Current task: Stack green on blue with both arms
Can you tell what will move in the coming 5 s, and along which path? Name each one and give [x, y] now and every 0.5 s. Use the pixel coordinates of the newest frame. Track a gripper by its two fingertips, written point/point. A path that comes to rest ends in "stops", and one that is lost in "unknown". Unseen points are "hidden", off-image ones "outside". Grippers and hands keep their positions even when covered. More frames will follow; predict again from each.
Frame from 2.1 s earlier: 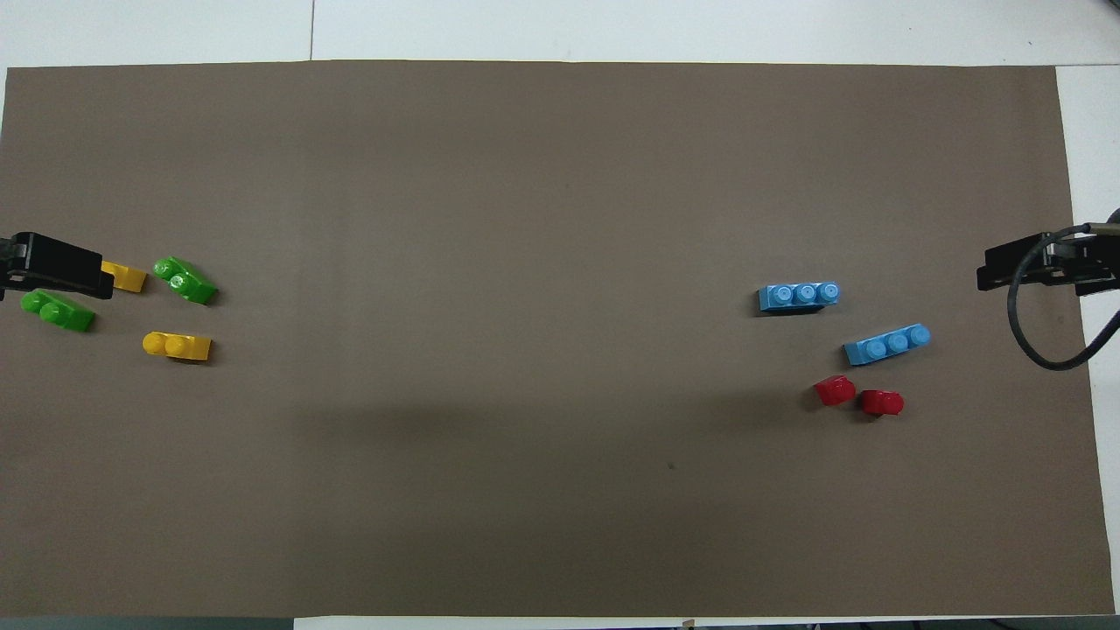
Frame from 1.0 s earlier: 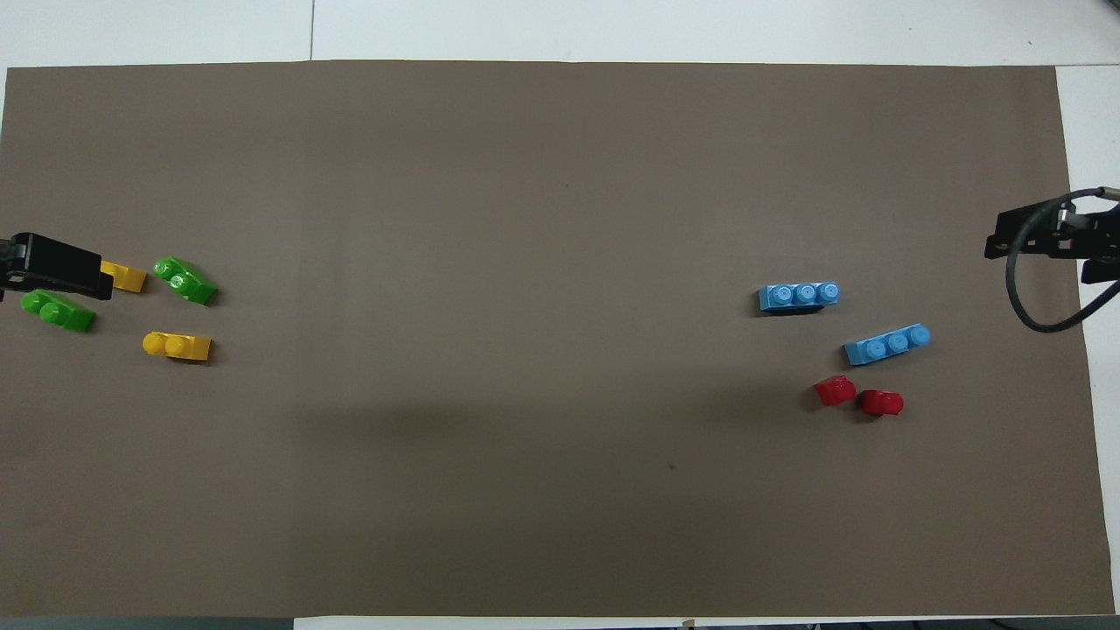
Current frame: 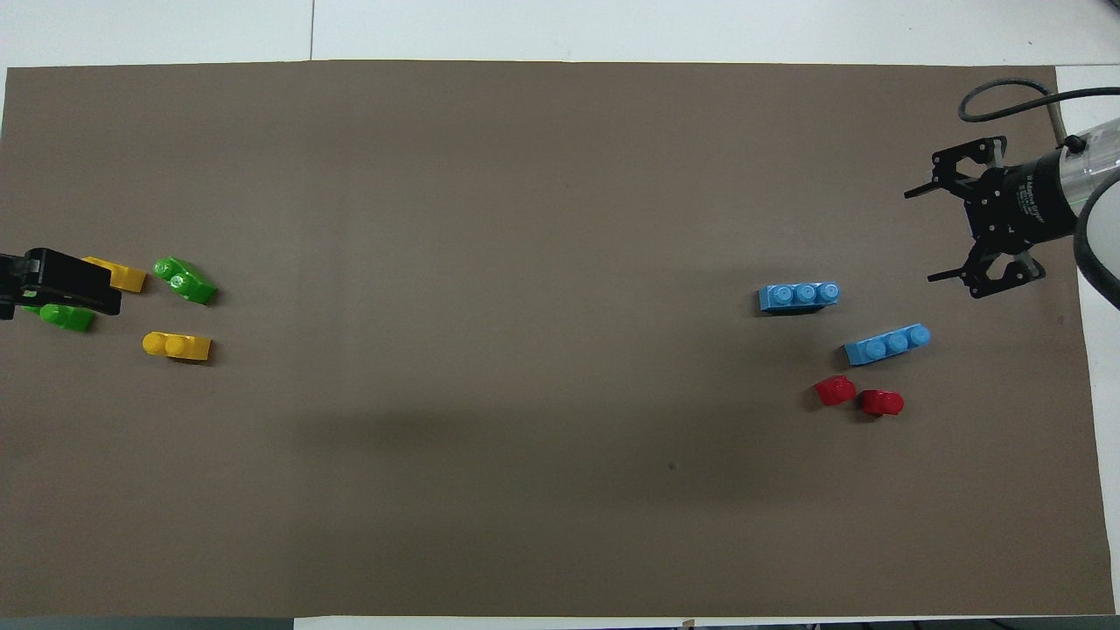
long blue brick: [798, 297] [798, 297] [798, 297] [798, 297] [798, 297] [798, 297] [799, 295] [796, 275] [715, 243] [592, 266] [521, 329]
robot's left gripper: [107, 303]/[7, 308] [118, 300]/[23, 321] [118, 298]/[33, 334] [135, 284]/[69, 338] [161, 261]/[109, 315] [169, 246]/[123, 299] [177, 231]/[135, 283] [183, 228]/[142, 278] [176, 229]/[136, 278] [188, 238]/[150, 286] [191, 247]/[161, 285]
robot's right gripper: [932, 273]/[910, 197] [900, 292]/[882, 224] [873, 308]/[860, 242] [857, 312]/[846, 249] [836, 314]/[826, 253] [822, 321]/[816, 261] [805, 305]/[803, 275] [806, 285]/[805, 263] [720, 255]/[718, 229] [597, 278]/[597, 252] [534, 341]/[531, 317]

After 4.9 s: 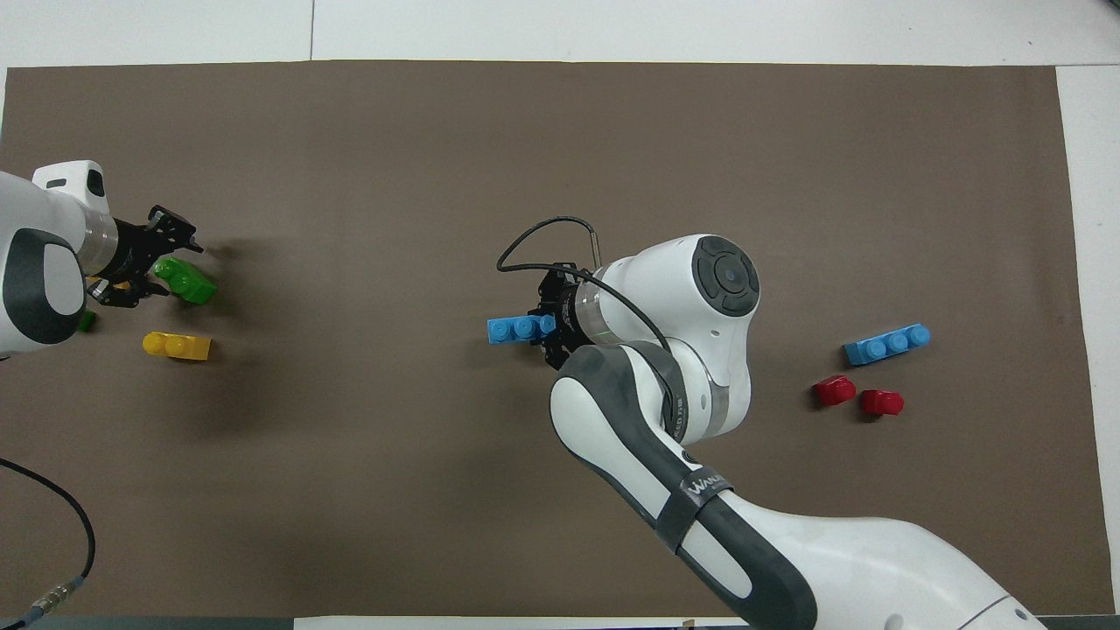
green brick: [184, 280] [187, 278] [219, 253] [348, 272] [455, 291] [498, 314] [506, 324] stops
robot's left gripper: [192, 246]/[160, 286] [186, 258]/[172, 275] [214, 235]/[204, 256] [333, 255]/[329, 279] [442, 281]/[446, 305] [483, 305]/[487, 328] [489, 314]/[493, 337] [494, 313]/[498, 336] [496, 314]/[498, 340] [468, 281]/[472, 346] [404, 259]/[401, 327]
robot's right gripper: [537, 339]/[535, 315] [524, 340]/[523, 317] [527, 340]/[527, 317] [531, 339]/[531, 317] [532, 339]/[532, 317] [532, 339]/[533, 317] [533, 338]/[533, 316] [534, 338]/[534, 316] [539, 353]/[542, 297] [570, 334]/[577, 275] [667, 302]/[662, 239]

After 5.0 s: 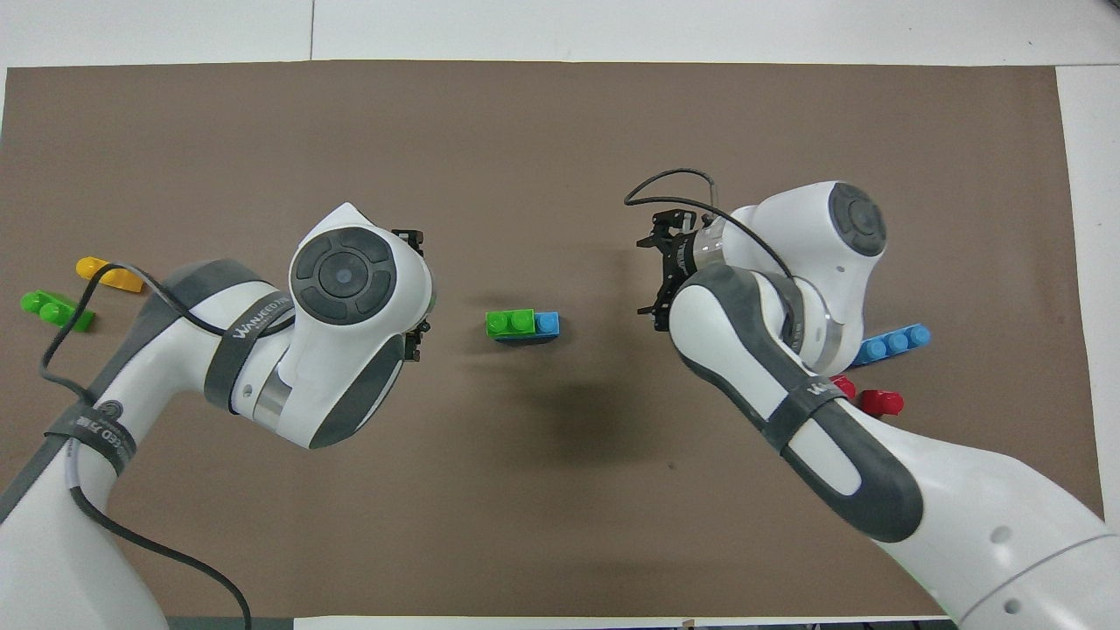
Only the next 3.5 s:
robot's left gripper: [411, 261]/[410, 329] [297, 234]/[274, 300] [214, 225]/[153, 271] [155, 246]/[67, 263] [124, 272]/[24, 280] [116, 289]/[12, 305] [129, 279]/[29, 296] [142, 278]/[47, 294]
robot's right gripper: [648, 307]/[646, 245] [888, 279]/[842, 216] [1070, 287]/[983, 253] [1100, 286]/[1004, 270] [1103, 289]/[1007, 272] [1116, 288]/[1018, 275] stops

